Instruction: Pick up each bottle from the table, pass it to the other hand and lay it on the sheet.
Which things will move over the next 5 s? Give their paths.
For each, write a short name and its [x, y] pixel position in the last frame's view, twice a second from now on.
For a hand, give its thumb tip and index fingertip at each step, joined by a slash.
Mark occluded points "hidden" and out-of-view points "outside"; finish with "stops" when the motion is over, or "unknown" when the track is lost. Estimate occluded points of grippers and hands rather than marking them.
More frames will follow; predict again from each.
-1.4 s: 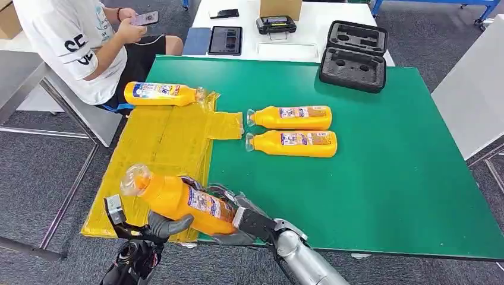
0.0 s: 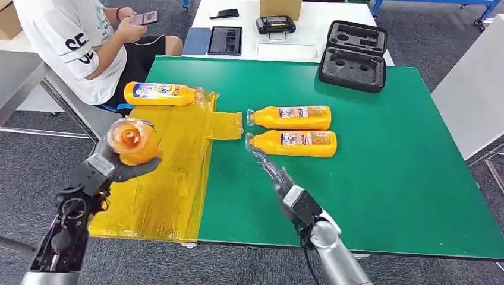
orange detergent bottle: [136, 144] [148, 155] [148, 170] [151, 178] stops
orange detergent bottle: [293, 143] [293, 143] [293, 143] [293, 143] [293, 143] [293, 143] [293, 143] [293, 143] [293, 143] [295, 154] [305, 205]
left robot hand: [158, 160]/[144, 122] [149, 174]/[161, 138] [146, 187]/[167, 157] [146, 194]/[172, 168] [146, 194]/[172, 168] [153, 194]/[182, 160] [153, 194]/[182, 160] [153, 193]/[181, 161] [156, 191]/[181, 161] [163, 188]/[190, 157] [162, 184]/[193, 152]
right robot hand: [276, 190]/[250, 146] [278, 188]/[283, 135] [272, 191]/[288, 135] [269, 192]/[286, 135] [265, 196]/[281, 138] [263, 191]/[280, 137] [263, 195]/[279, 141] [263, 197]/[279, 144] [264, 198]/[281, 146] [266, 199]/[283, 146] [268, 200]/[286, 148]
human hand on the left: [134, 18]/[146, 28] [133, 18]/[145, 27] [133, 18]/[145, 28] [134, 20]/[146, 29] [135, 21]/[147, 31] [137, 24]/[147, 32] [139, 24]/[148, 32] [133, 54]/[138, 62] [155, 101]/[153, 110] [275, 139]/[270, 153] [287, 196]/[280, 216]
human hand on the right: [135, 11]/[138, 17] [138, 7]/[138, 15] [136, 8]/[137, 15] [134, 12]/[138, 17] [135, 14]/[139, 20] [137, 15]/[140, 20] [138, 15]/[141, 20] [145, 9]/[150, 14] [163, 1]/[169, 5] [201, 4]/[209, 8] [226, 16]/[239, 10]

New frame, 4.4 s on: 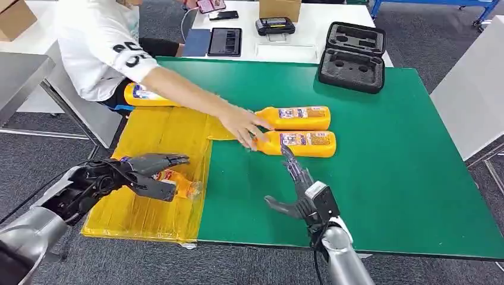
orange detergent bottle: [151, 178] [151, 178] [150, 179] [156, 167] [160, 141] [160, 113] stops
orange detergent bottle: [293, 143] [303, 194] [305, 206] [305, 206] [305, 206] [305, 206] [305, 206] [305, 206] [303, 204] stops
orange detergent bottle: [291, 118] [291, 118] [297, 137] [298, 157] [296, 163] stops
left robot hand: [163, 189]/[189, 157] [162, 185]/[192, 153] [165, 172]/[162, 128] [150, 172]/[101, 131] [136, 179]/[70, 149] [134, 183]/[65, 156] [138, 184]/[70, 155] [144, 185]/[80, 156] [149, 185]/[88, 154] [151, 185]/[91, 154] [153, 185]/[95, 153]
right robot hand: [266, 198]/[283, 146] [267, 200]/[285, 148] [267, 201]/[286, 147] [282, 199]/[298, 144] [311, 214]/[316, 159] [339, 243]/[333, 187] [339, 236]/[333, 180] [329, 221]/[325, 169] [310, 214]/[306, 167] [309, 222]/[302, 176] [319, 227]/[313, 181]
human hand on the left: [272, 128]/[268, 140] [285, 185]/[278, 203] [223, 123]/[227, 140] [166, 114]/[169, 132] [157, 125]/[155, 143] [155, 98]/[156, 113] [161, 39]/[161, 50] [190, 3]/[195, 8] [204, 2]/[211, 6] stops
human hand on the right: [196, 2]/[203, 7] [221, 13]/[233, 10] [257, 116]/[284, 104] [267, 166]/[297, 157] [222, 127]/[243, 127] [150, 54]/[159, 61] [135, 30]/[144, 33] outside outside outside outside

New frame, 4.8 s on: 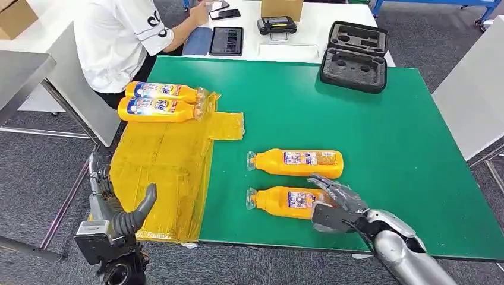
orange detergent bottle: [301, 202] [301, 203] [300, 201] [300, 199] [299, 200] [301, 201] [301, 202] [295, 204] [277, 193] [270, 186] [267, 177]
left robot hand: [153, 185]/[93, 154] [154, 186]/[98, 153] [155, 185]/[99, 153] [155, 185]/[100, 153] [155, 185]/[100, 154] [157, 186]/[104, 154] [156, 186]/[103, 154] [157, 185]/[106, 154] [159, 187]/[109, 154] [157, 185]/[107, 155] [160, 190]/[132, 156]
right robot hand: [314, 225]/[308, 179] [326, 230]/[320, 183] [327, 224]/[320, 178] [327, 219]/[320, 173] [328, 220]/[320, 175] [332, 225]/[324, 188] [331, 227]/[324, 191] [324, 228]/[317, 191] [305, 224]/[303, 185] [298, 220]/[299, 180] [292, 211]/[298, 171]

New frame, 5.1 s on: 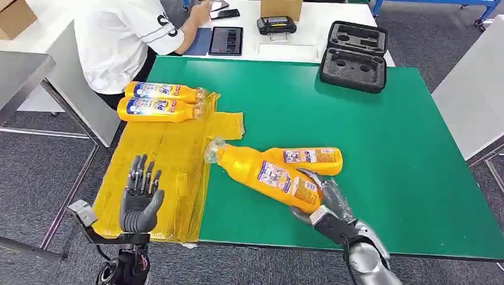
orange detergent bottle: [266, 175] [239, 170] [228, 168] [224, 165] [211, 177] [201, 187] [195, 191] [191, 196] [193, 201] stops
left robot hand: [161, 191]/[139, 156] [189, 204]/[185, 165] [194, 207]/[186, 176] [190, 207]/[181, 160] [193, 212]/[188, 162] [197, 215]/[194, 163] [201, 214]/[201, 163] [194, 208]/[192, 156] [190, 205]/[185, 155] [190, 210]/[178, 174] [192, 211]/[179, 175]
right robot hand: [291, 209]/[298, 169] [267, 205]/[275, 162] [259, 205]/[266, 161] [250, 204]/[258, 162] [240, 214]/[245, 172] [232, 222]/[234, 180] [226, 226]/[228, 183] [222, 230]/[223, 187] [224, 235]/[224, 192] [224, 237]/[221, 194] [224, 239]/[221, 195]
human hand on the left: [205, 2]/[211, 5] [213, 1]/[223, 4] [213, 2]/[223, 8] [213, 2]/[226, 8] [213, 2]/[224, 8] stops

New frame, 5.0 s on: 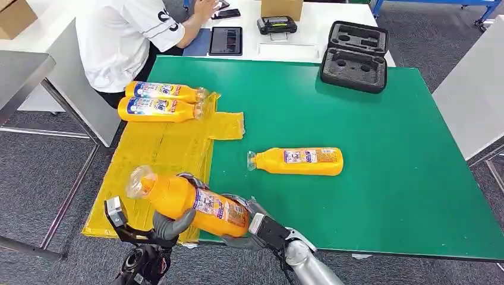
orange detergent bottle: [191, 204] [174, 187] [136, 146] [126, 115] [136, 125] [143, 150] [149, 176] [155, 179] [161, 176] [158, 176] [155, 175]
left robot hand: [192, 211]/[179, 175] [182, 194]/[167, 160] [158, 153]/[136, 118] [147, 128]/[125, 87] [148, 142]/[140, 102] [148, 167]/[156, 134] [148, 192]/[172, 165] [153, 196]/[180, 170] [159, 194]/[187, 167] [156, 194]/[183, 168] [156, 194]/[183, 165]
right robot hand: [224, 239]/[221, 195] [235, 229]/[224, 184] [255, 221]/[232, 176] [275, 215]/[247, 164] [286, 212]/[268, 155] [293, 212]/[293, 152] [300, 212]/[318, 148] [300, 210]/[322, 147] [298, 209]/[321, 146] stops
human hand on the left: [211, 2]/[220, 7] [207, 2]/[217, 8] [206, 2]/[217, 8] [206, 2]/[218, 9] [205, 2]/[217, 9] [204, 2]/[215, 9] stops

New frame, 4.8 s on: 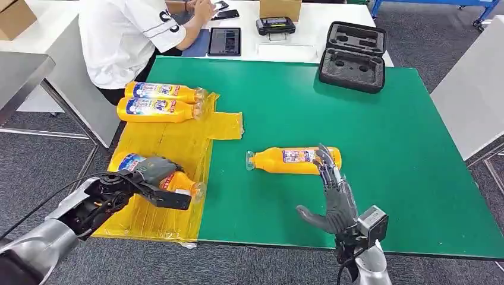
orange detergent bottle: [155, 175] [155, 176] [155, 177] [155, 178] [148, 154] [149, 132] [152, 128] stops
left robot hand: [155, 194]/[182, 168] [157, 194]/[186, 162] [157, 194]/[188, 159] [157, 193]/[184, 161] [155, 190]/[184, 155] [178, 184]/[176, 136] [186, 179]/[148, 128] [182, 175]/[141, 127] [181, 174]/[139, 129] [180, 176]/[140, 131] [181, 177]/[141, 133]
right robot hand: [298, 208]/[320, 145] [297, 207]/[317, 144] [296, 204]/[316, 142] [295, 199]/[315, 140] [294, 197]/[314, 140] [301, 187]/[324, 136] [318, 161]/[339, 116] [305, 159]/[313, 115] [294, 181]/[293, 142] [304, 171]/[298, 135] [307, 177]/[298, 142]
human hand on the left: [204, 2]/[216, 9] [195, 1]/[204, 5] [165, 58]/[164, 64] [129, 148]/[117, 163] [124, 134]/[120, 148] [123, 114]/[125, 129] [164, 30]/[171, 39] [208, 2]/[220, 7] stops
human hand on the right: [194, 2]/[201, 5] [199, 3]/[209, 2] [202, 3]/[214, 1] [201, 4]/[214, 1] [201, 4]/[214, 1] [199, 3]/[212, 1] [199, 3]/[212, 1] outside outside outside outside

